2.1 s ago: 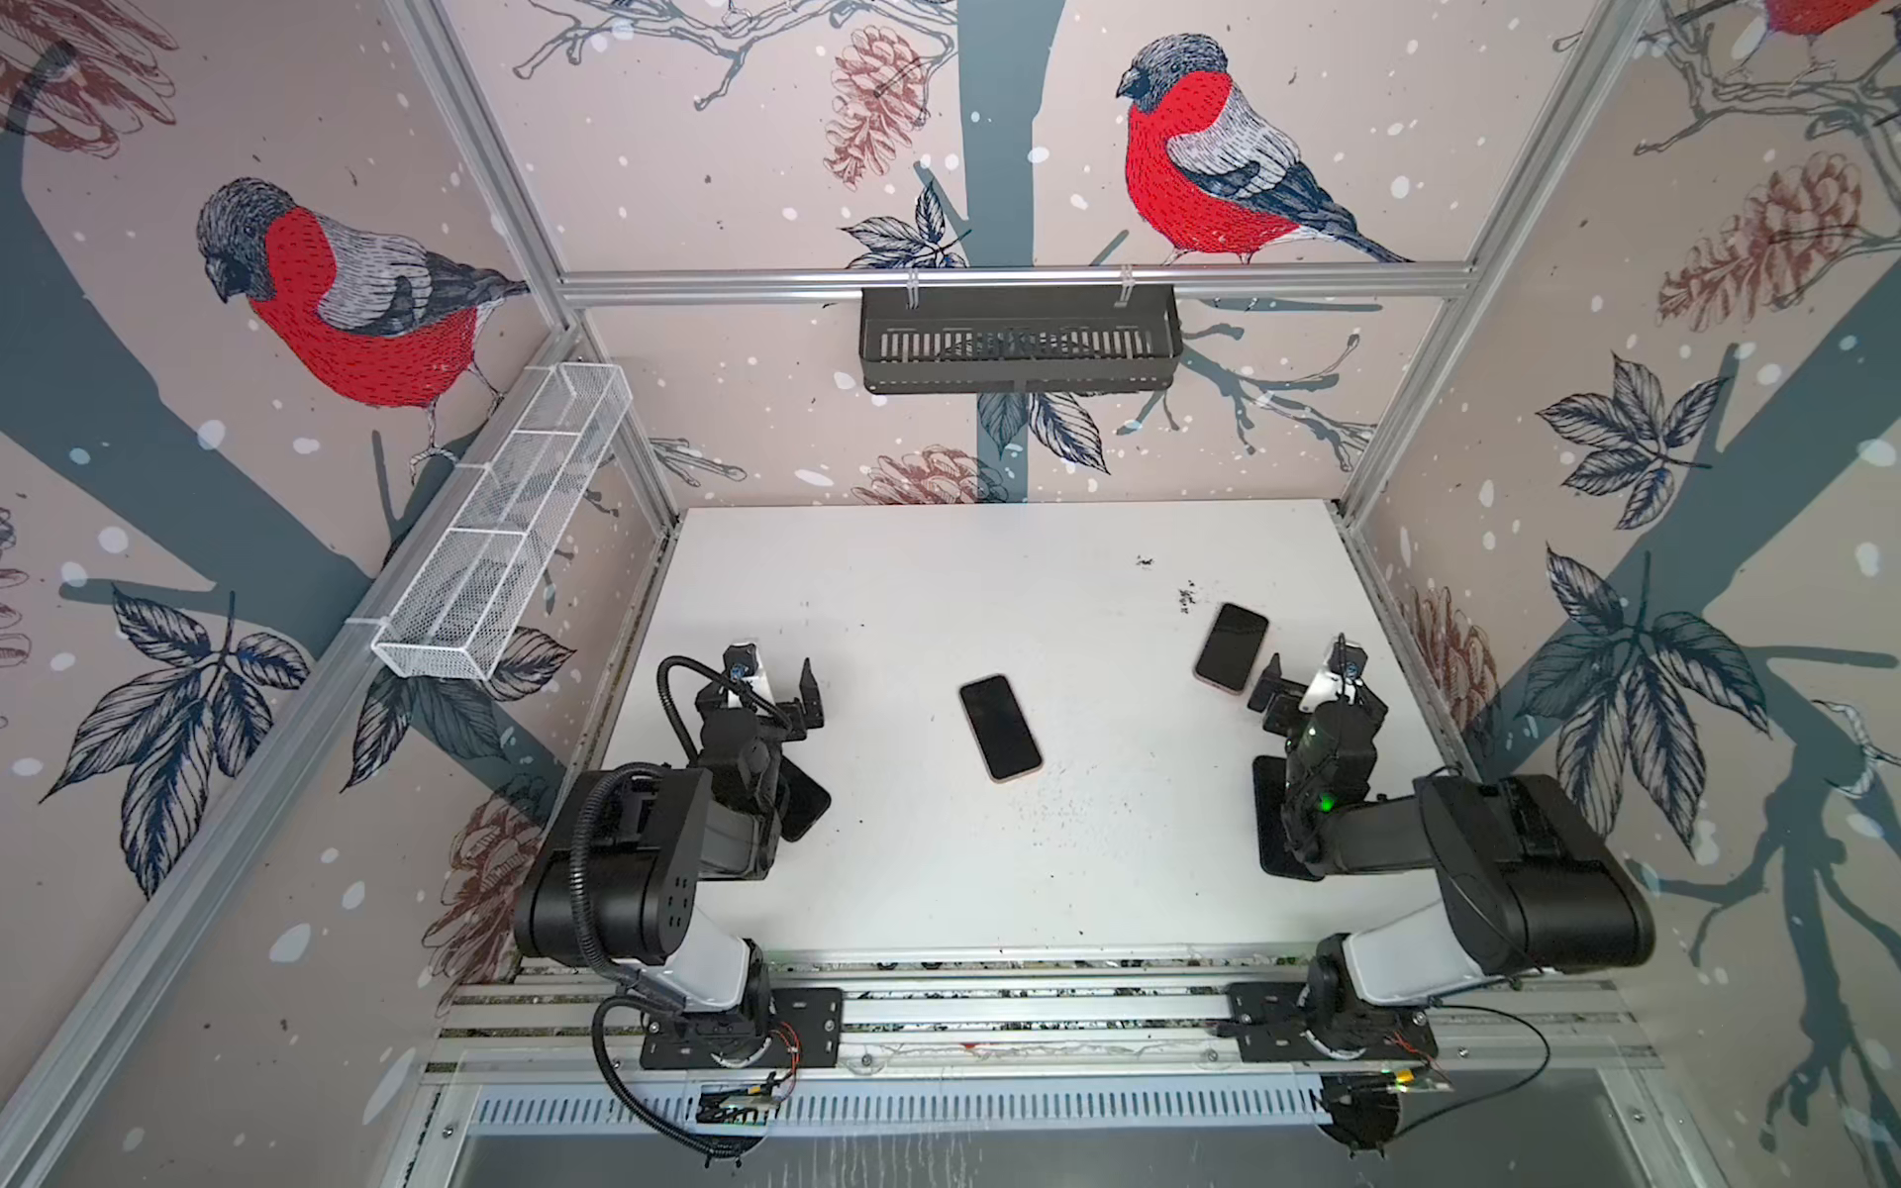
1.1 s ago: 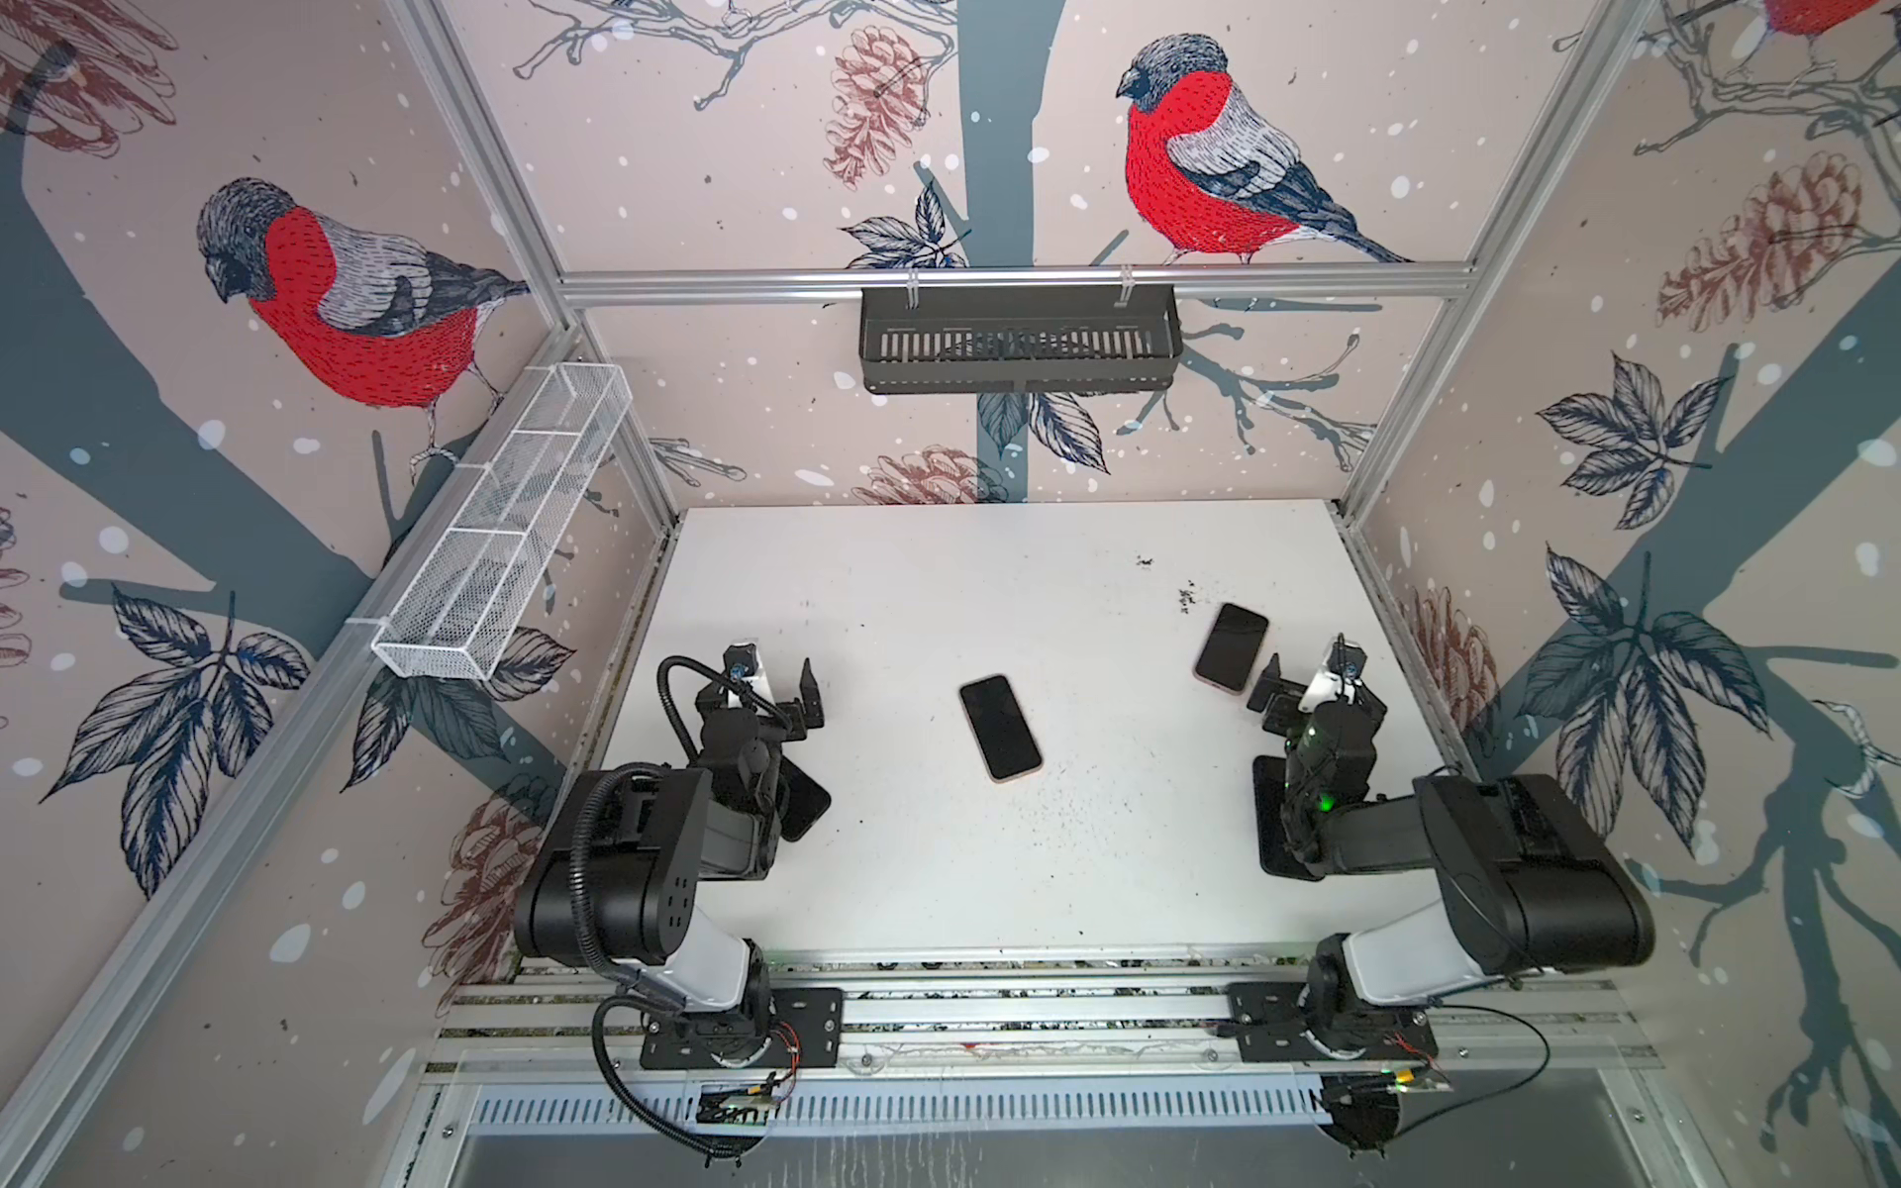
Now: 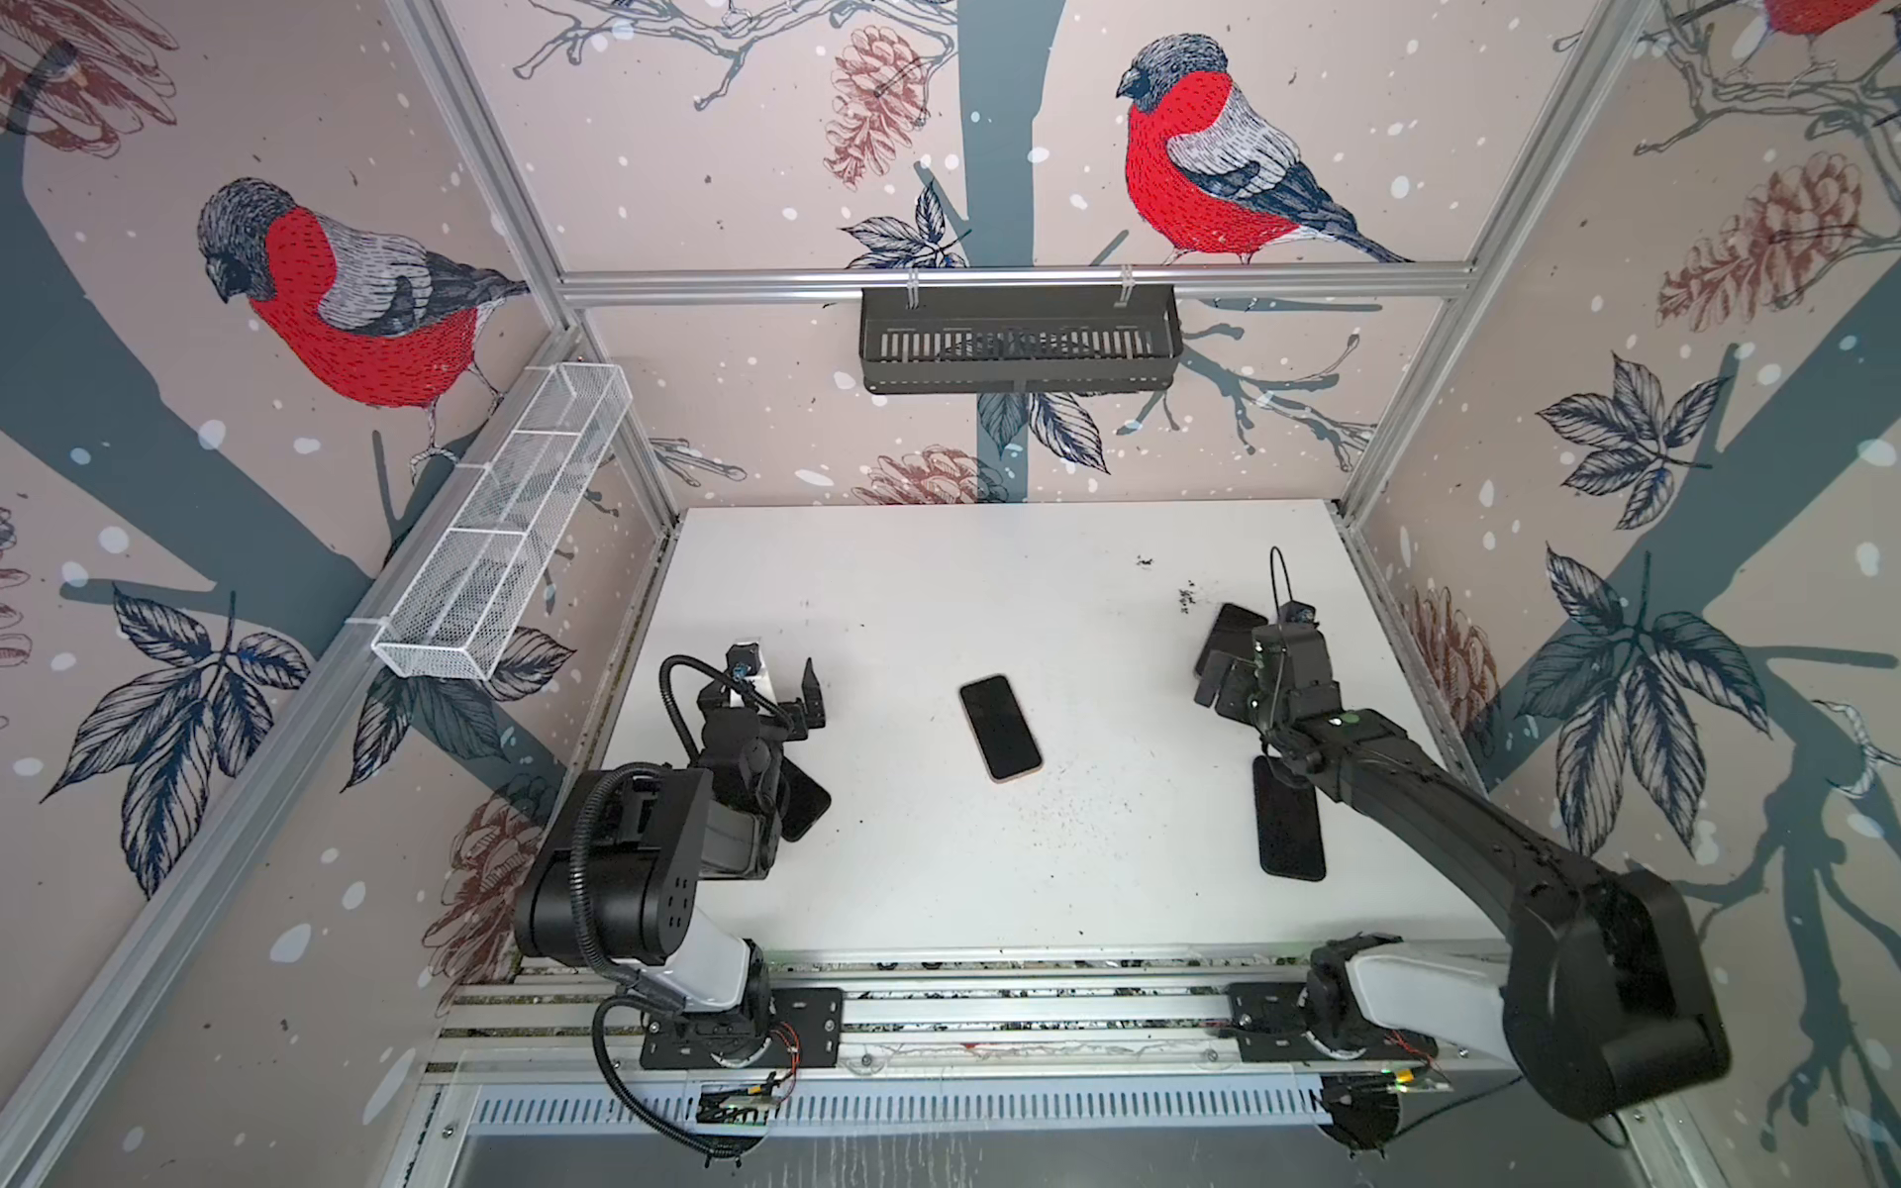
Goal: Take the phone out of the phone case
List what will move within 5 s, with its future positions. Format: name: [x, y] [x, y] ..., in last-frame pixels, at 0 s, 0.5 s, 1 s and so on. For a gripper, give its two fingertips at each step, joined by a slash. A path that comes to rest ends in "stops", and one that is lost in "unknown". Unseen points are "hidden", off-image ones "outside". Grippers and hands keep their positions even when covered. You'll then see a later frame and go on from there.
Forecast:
black smartphone: [1289, 817] [1289, 817] [1289, 817] [1289, 817] [1283, 817] [1277, 812] [1270, 809] [1259, 804] [1233, 797] [1172, 776] [1106, 757]
black phone case: [1289, 817] [1289, 817] [1289, 817] [1289, 817] [1283, 817] [1277, 812] [1270, 809] [1259, 804] [1233, 797] [1172, 776] [1106, 757]
left gripper: [737, 659]/[811, 659] [755, 612]/[823, 612] [885, 671]/[921, 671] [956, 745]/[974, 763] [945, 754]/[965, 772] [943, 754]/[964, 771] [947, 752]/[968, 770] [949, 751]/[970, 768] [956, 750]/[978, 765] [962, 746]/[989, 760] [981, 735]/[1010, 752]
right gripper: [1206, 665]/[1239, 671] [1221, 722]/[1250, 734] [1227, 772]/[1256, 781] [1254, 778]/[1286, 787] [1239, 784]/[1274, 793] [1230, 787]/[1265, 796] [1222, 794]/[1258, 803] [1213, 800]/[1249, 808] [1197, 801]/[1230, 807] [1147, 793]/[1174, 801] [1090, 786]/[1113, 798]

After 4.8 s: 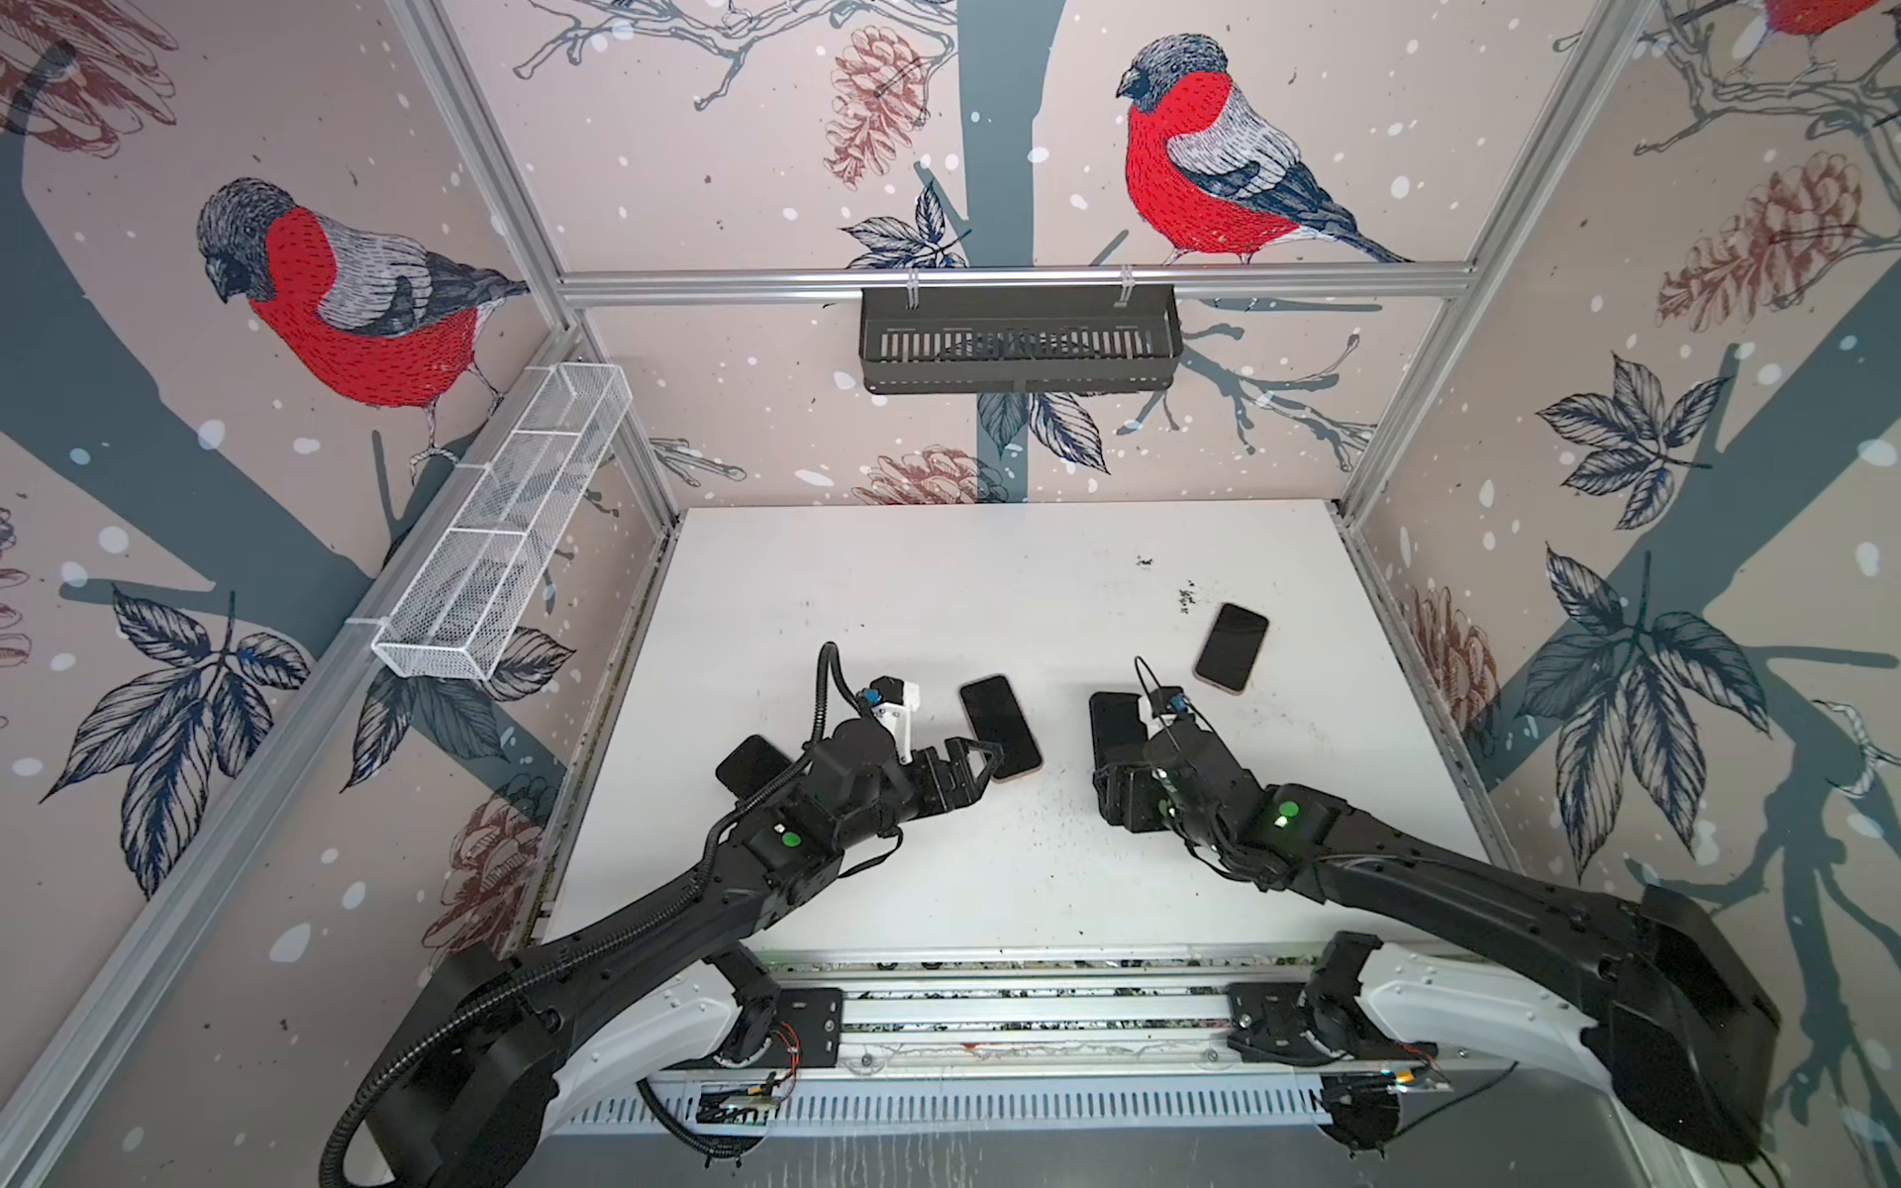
black smartphone: [1120, 754] [1086, 761] [1069, 769] [1066, 772] [1072, 772] [1050, 697] [1028, 621] [1019, 594] stops
black phone case: [1120, 754] [1086, 761] [1069, 769] [1066, 772] [1072, 772] [1050, 697] [1028, 621] [1019, 594] stops
left gripper: [965, 742]/[998, 754] [1003, 723]/[1028, 748] [1022, 722]/[1043, 745] [1025, 725]/[1043, 745] [1040, 725]/[1054, 745] [1014, 669]/[1024, 690] [988, 613]/[993, 634] stops
right gripper: [1099, 784]/[1123, 796] [1076, 788]/[1097, 800] [1060, 796]/[1084, 808] [1060, 802]/[1084, 811] [1063, 805]/[1087, 814] [1075, 738]/[1085, 749] [1086, 671]/[1082, 685] [1088, 641]/[1079, 655] stops

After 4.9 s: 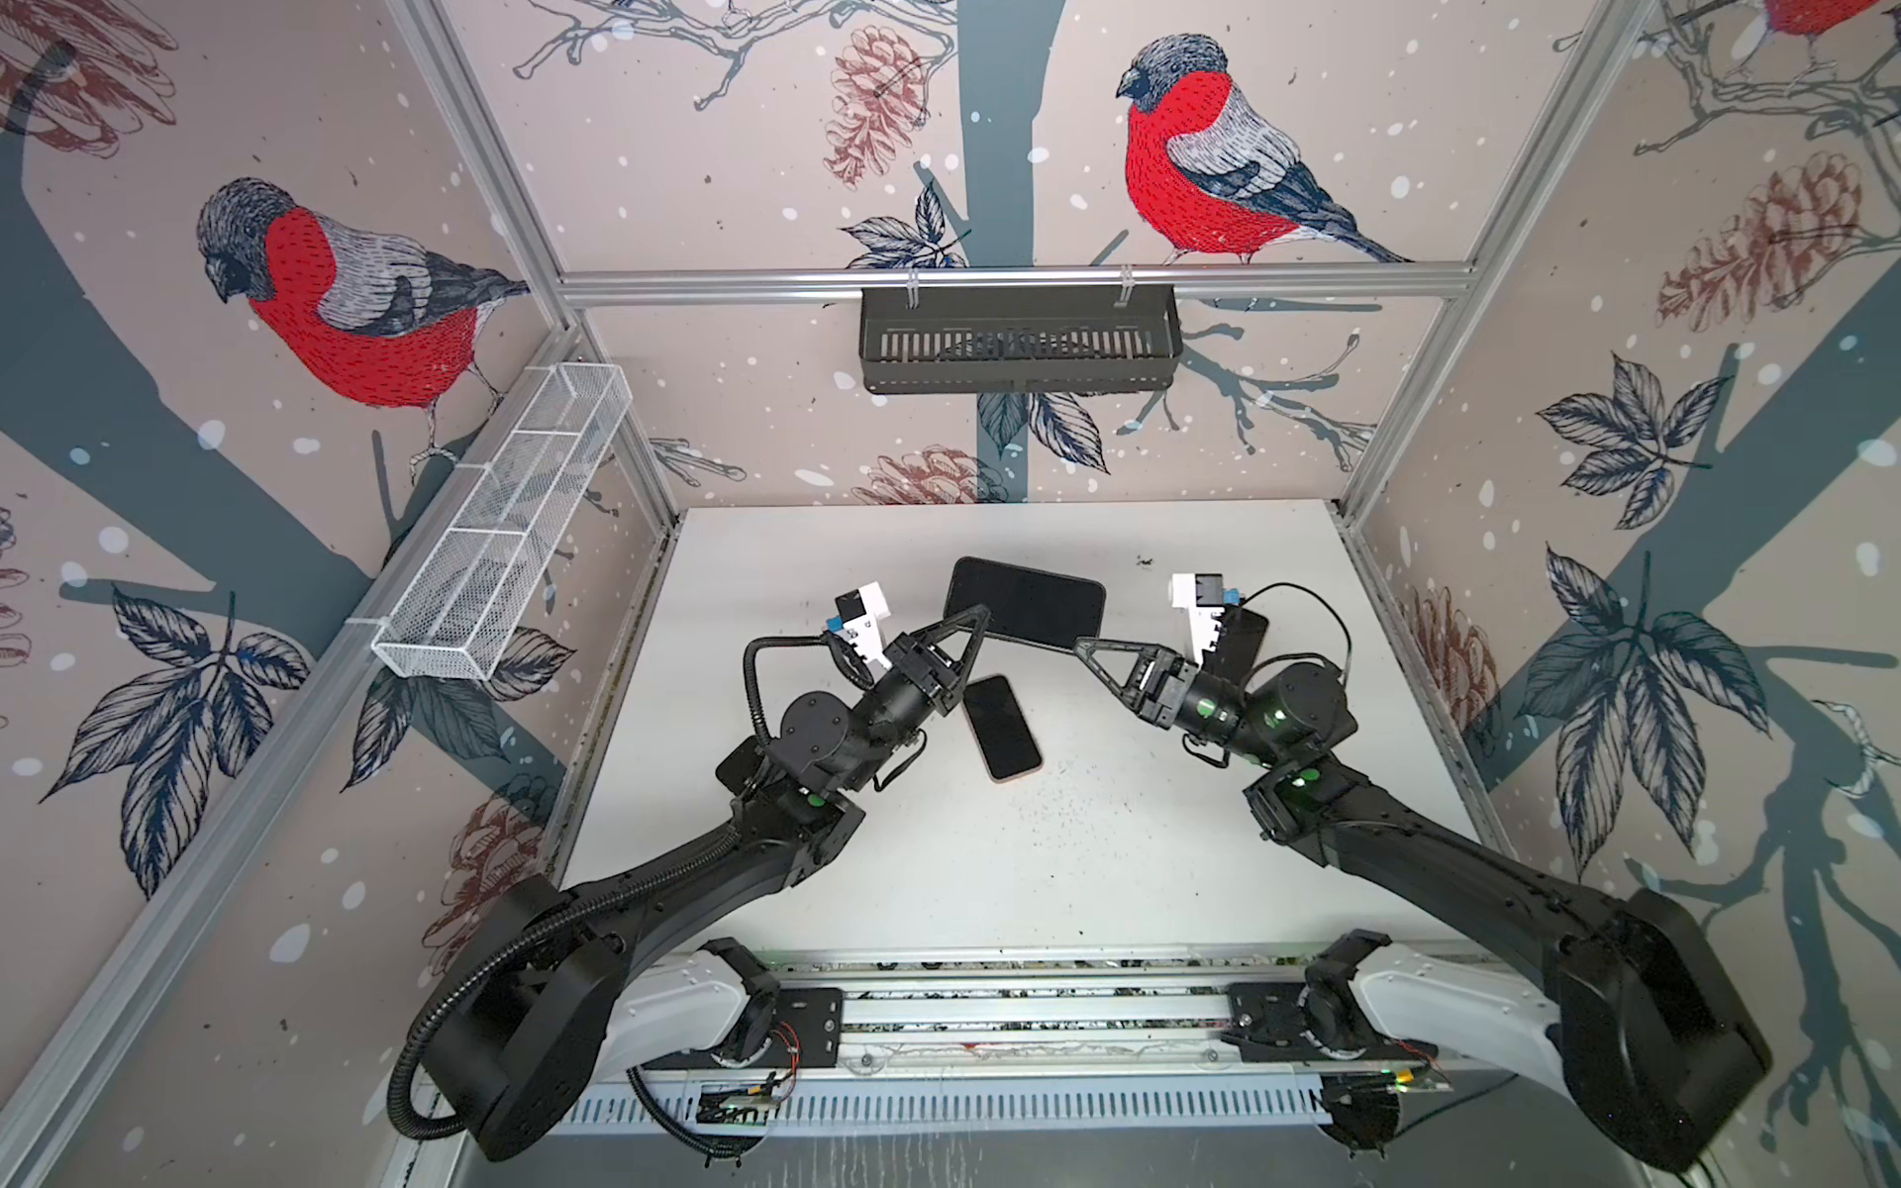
black smartphone: [1025, 603] [1036, 609] [1034, 611] [1025, 615] [1010, 620] [999, 627] [1002, 643] stops
black phone case: [1025, 603] [1036, 609] [1034, 611] [1025, 615] [1010, 620] [999, 627] [1002, 643] stops
right gripper: [1084, 639]/[1075, 647] [1085, 651]/[1078, 665] [1089, 653]/[1078, 676] [1083, 653]/[1070, 691] [1072, 653]/[1056, 708] [1059, 657]/[1043, 723] [1042, 672]/[1032, 729] [1039, 679]/[1027, 722] stops

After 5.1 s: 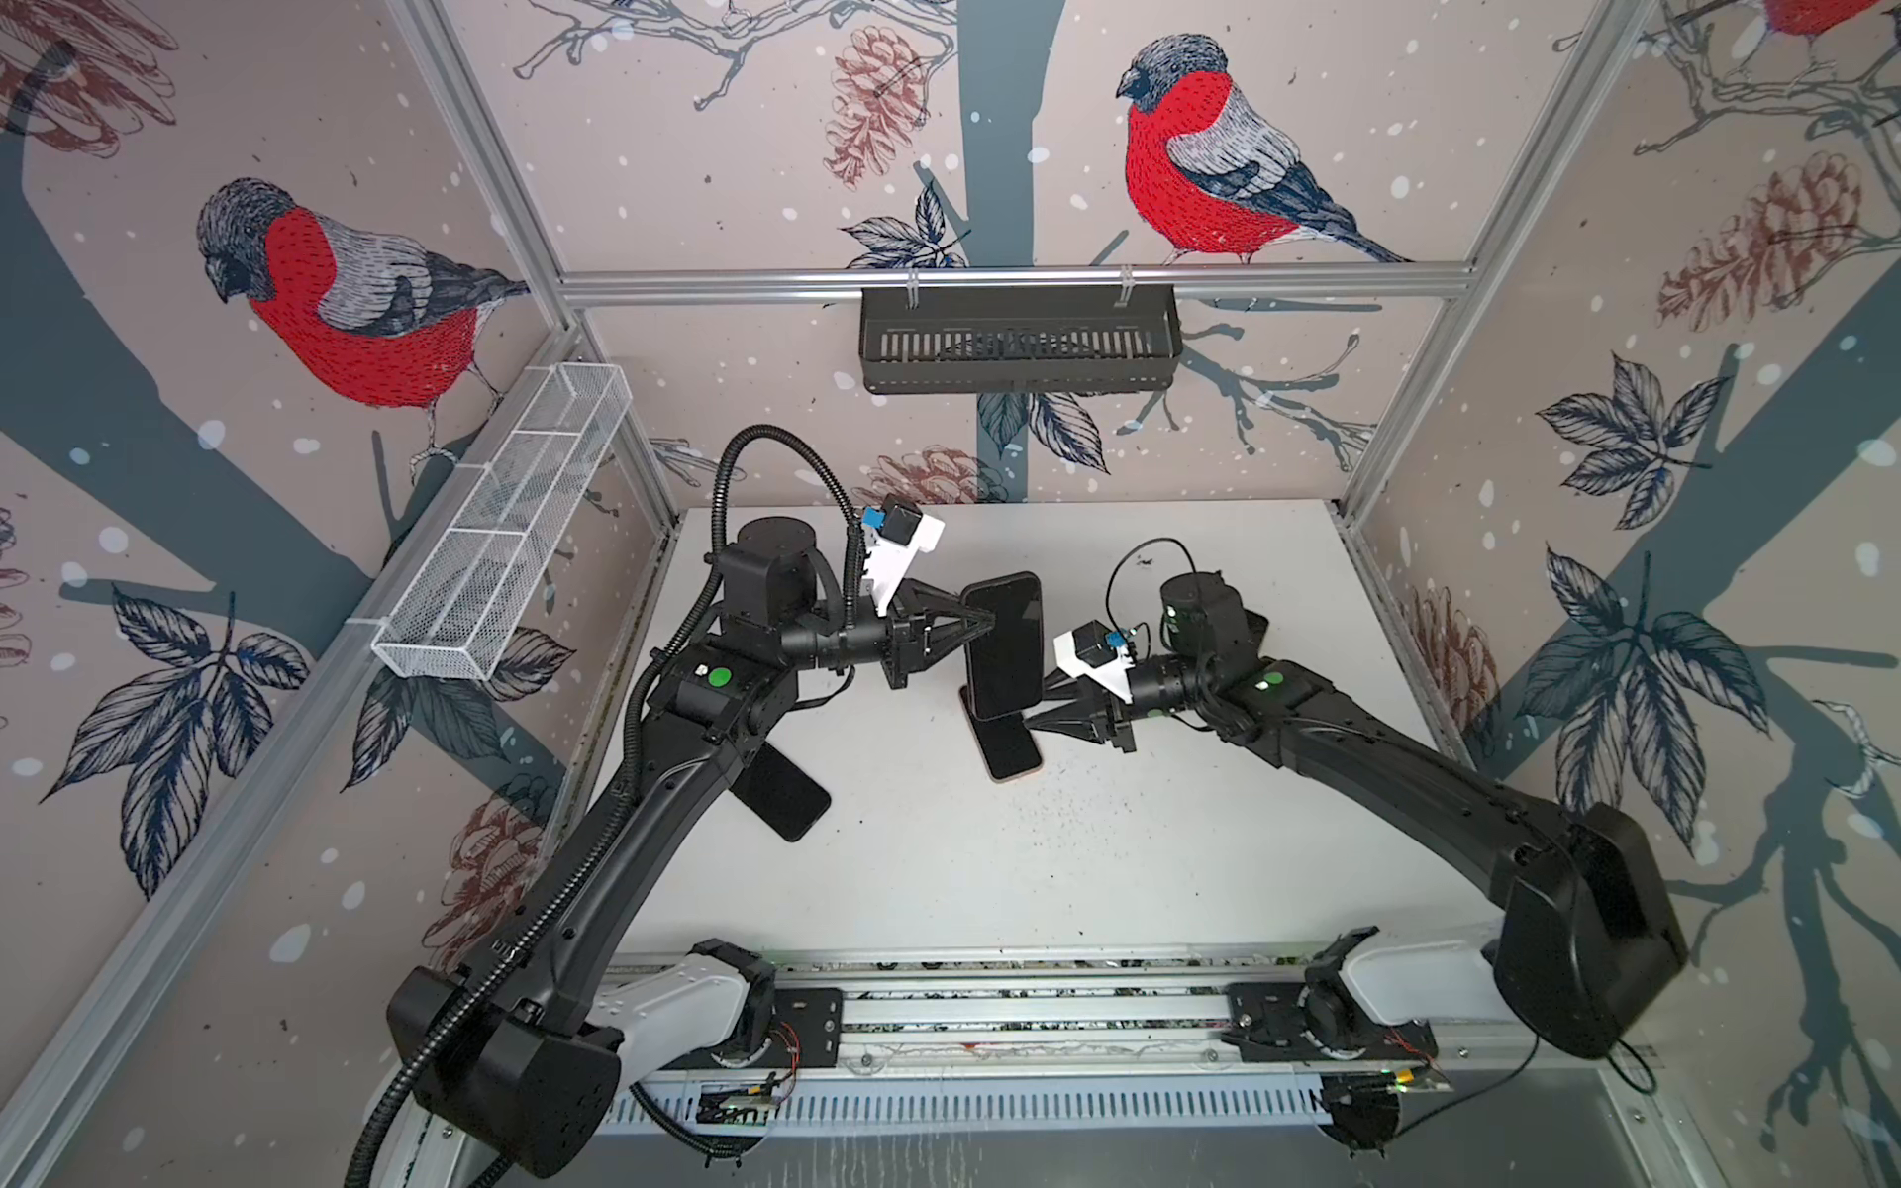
black smartphone: [1004, 644] [992, 606] [991, 578] [984, 574] [981, 568] [980, 570] [980, 570] [980, 558] [988, 549] [1005, 548] [1012, 559]
black phone case: [1004, 644] [992, 606] [991, 578] [984, 574] [981, 568] [980, 570] [980, 570] [980, 558] [988, 549] [1005, 548] [1012, 559]
left gripper: [992, 615]/[992, 627] [962, 576]/[965, 591] [949, 552]/[952, 566] [942, 550]/[946, 562] [937, 545]/[940, 557] [936, 544]/[939, 558] [938, 544]/[939, 558] [939, 537]/[939, 550] [946, 530]/[947, 542] [963, 527]/[967, 539] [972, 536]/[976, 548]
right gripper: [1037, 689]/[1025, 722] [1072, 621]/[1060, 653] [1081, 583]/[1078, 601] [1068, 590]/[1065, 608] [1061, 601]/[1056, 614] [1058, 612]/[1054, 624] [1055, 617]/[1050, 629] [1053, 602]/[1047, 616] [1058, 583]/[1052, 600] [1072, 565]/[1067, 589] [1072, 567]/[1076, 596]

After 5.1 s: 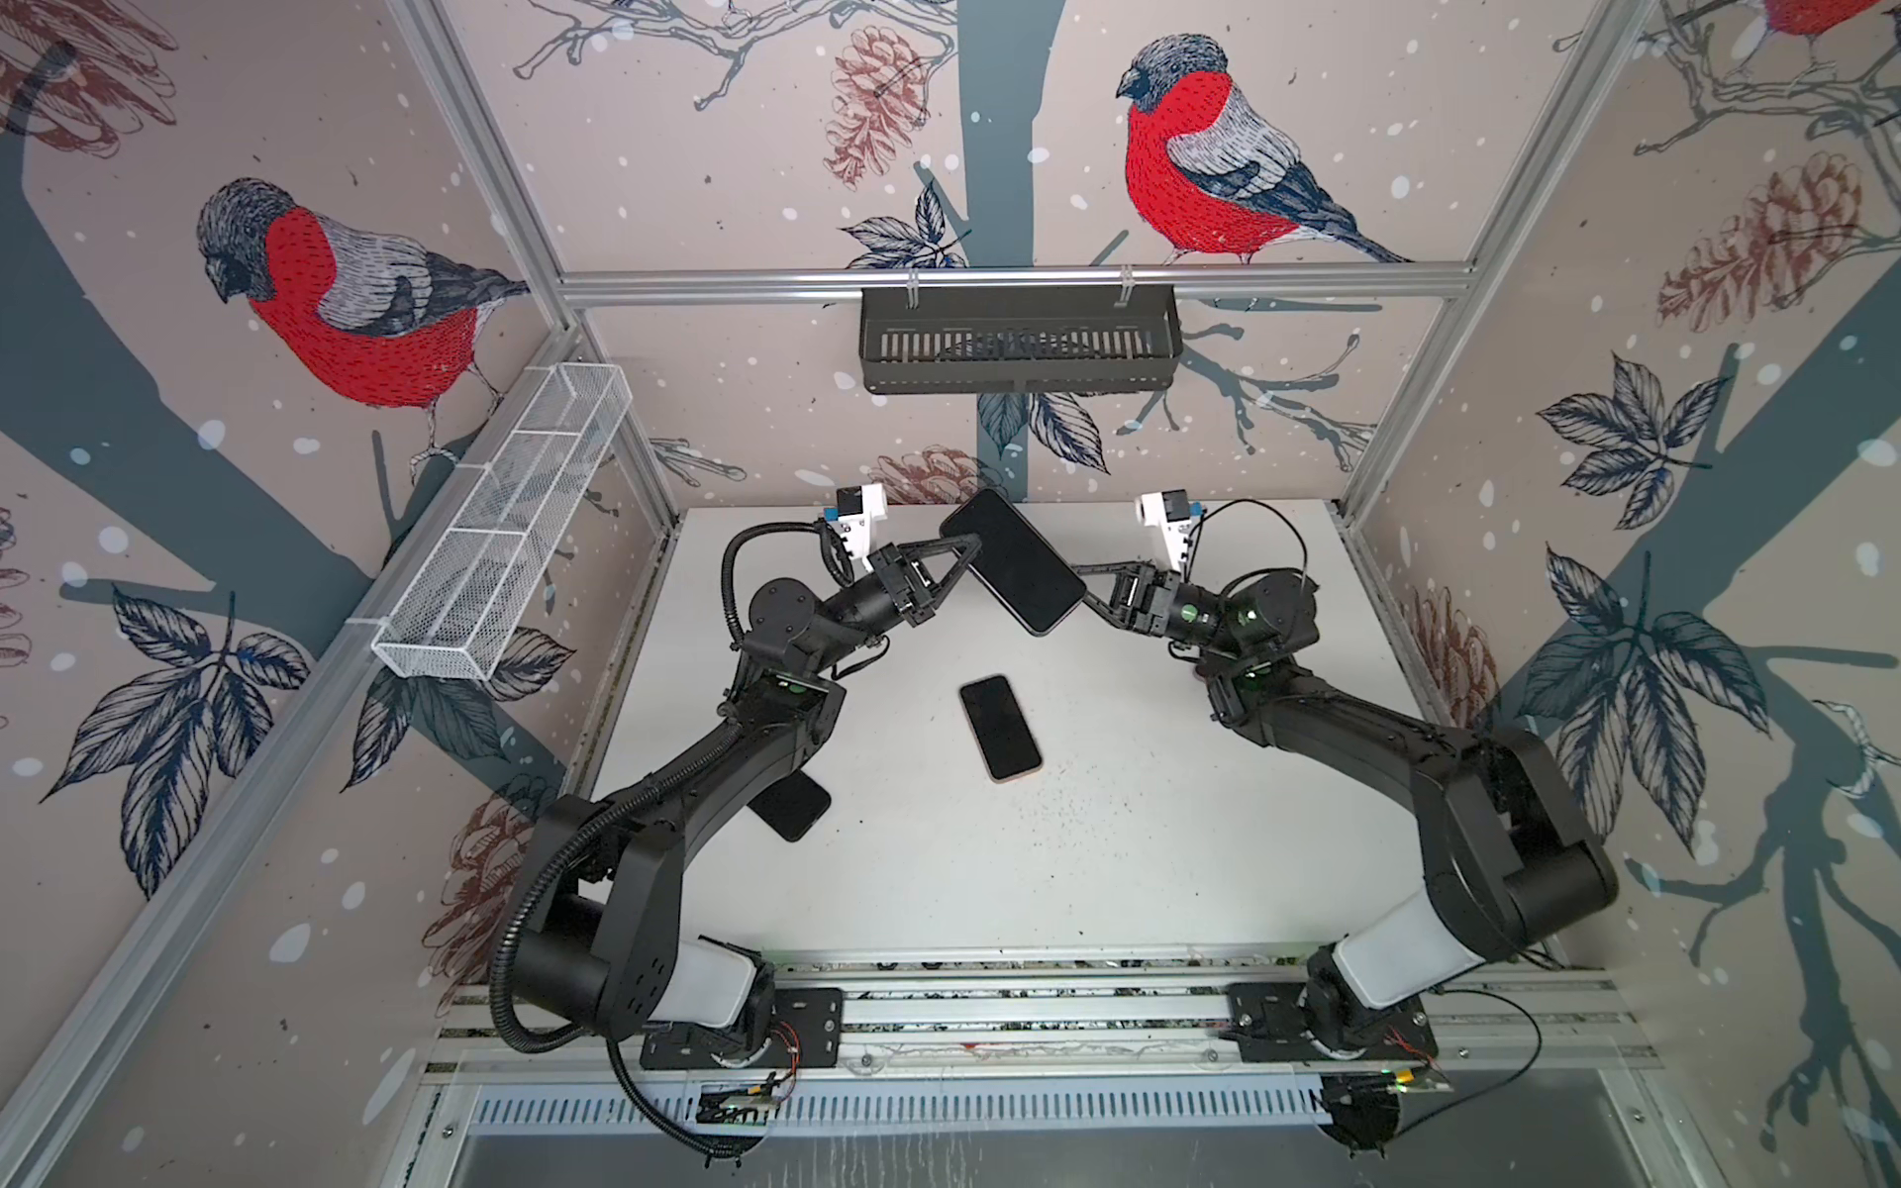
black smartphone: [1013, 561] [1042, 578] [1108, 612] [1132, 662] [1138, 677] [1138, 691] [1141, 699] [1145, 702] [1153, 710] [1158, 716] hidden
black phone case: [1013, 561] [1042, 578] [1108, 615] [1132, 665] [1138, 680] [1138, 694] [1142, 702] [1148, 705] [1155, 713] [1169, 716] [1194, 712]
left gripper: [974, 538]/[977, 549] [1008, 534]/[1010, 555] [1081, 570]/[1075, 615] [1152, 633]/[1146, 668] [1164, 647]/[1155, 680] [1165, 662]/[1155, 694] [1167, 672]/[1155, 704] [1161, 678]/[1149, 708] [1144, 684]/[1135, 716] [1126, 691]/[1121, 720] [1104, 689]/[1113, 712]
right gripper: [1072, 567]/[1078, 597] [1094, 577]/[1102, 603] [1146, 606]/[1150, 630] [1161, 633]/[1164, 656] [1170, 644]/[1173, 665] [1177, 662]/[1177, 683] [1180, 673]/[1180, 694] [1183, 684]/[1184, 705] [1189, 702]/[1192, 726] [1209, 718]/[1211, 740] [1237, 724]/[1237, 744]

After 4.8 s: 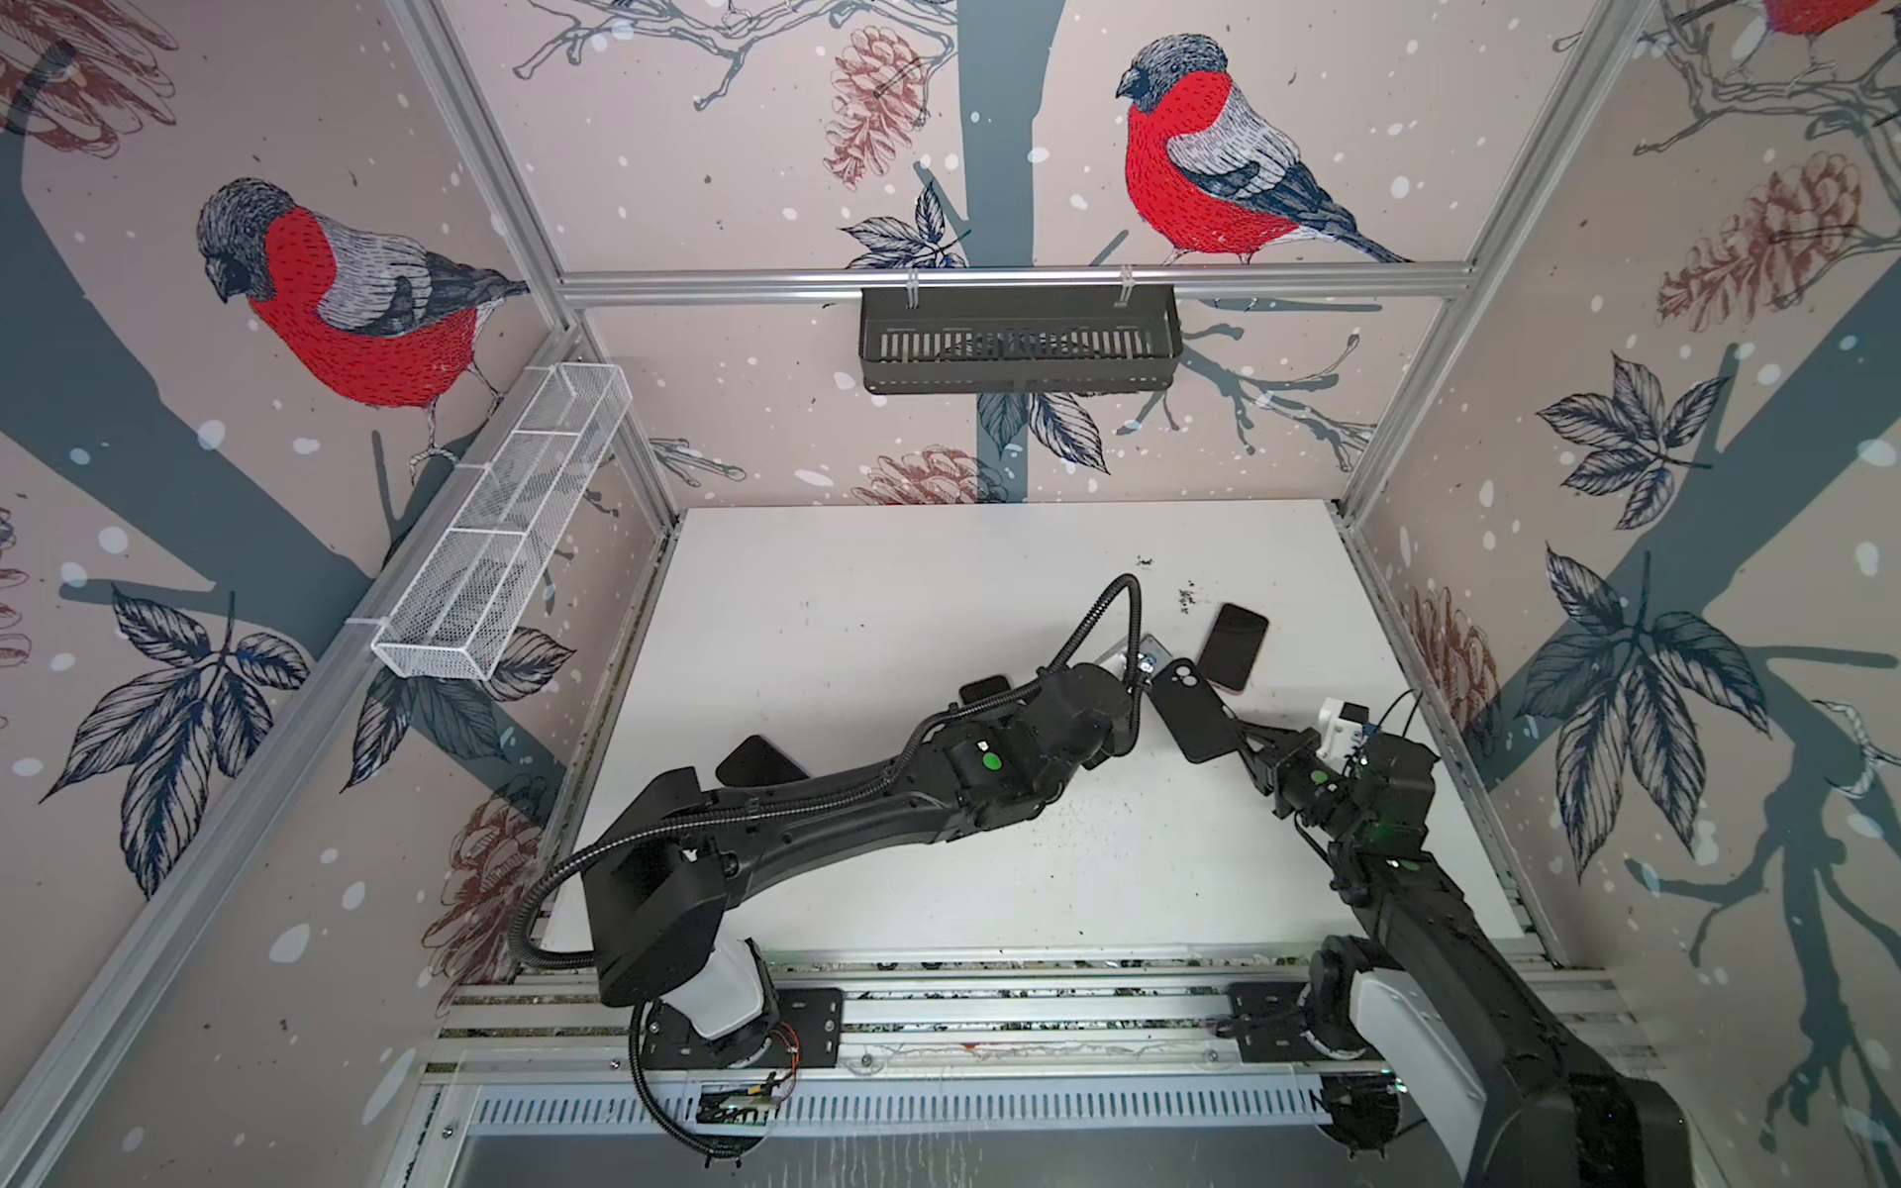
black phone case: [1191, 710] [1197, 716] [1182, 707] [1163, 702] [1147, 697] [1139, 695] [1138, 695] [1128, 691] stops
left gripper: [1108, 689]/[1111, 716] [1099, 689]/[1117, 707] [1090, 698]/[1111, 713] [1076, 693]/[1101, 709] [1066, 690]/[1093, 708] [1064, 692]/[1090, 712] [1044, 697]/[1073, 713] [1020, 706]/[1051, 721] [997, 717]/[1032, 730] [980, 725]/[1018, 734] [972, 734]/[1011, 740]
right gripper: [1236, 722]/[1236, 742] [1239, 728]/[1239, 745] [1215, 713]/[1218, 734] [1198, 715]/[1201, 735] [1182, 708]/[1187, 731] [1170, 680]/[1180, 708] [1167, 681]/[1179, 709] [1148, 671]/[1155, 702] [1143, 653]/[1151, 682] [1184, 643]/[1193, 671] [1200, 635]/[1204, 667]

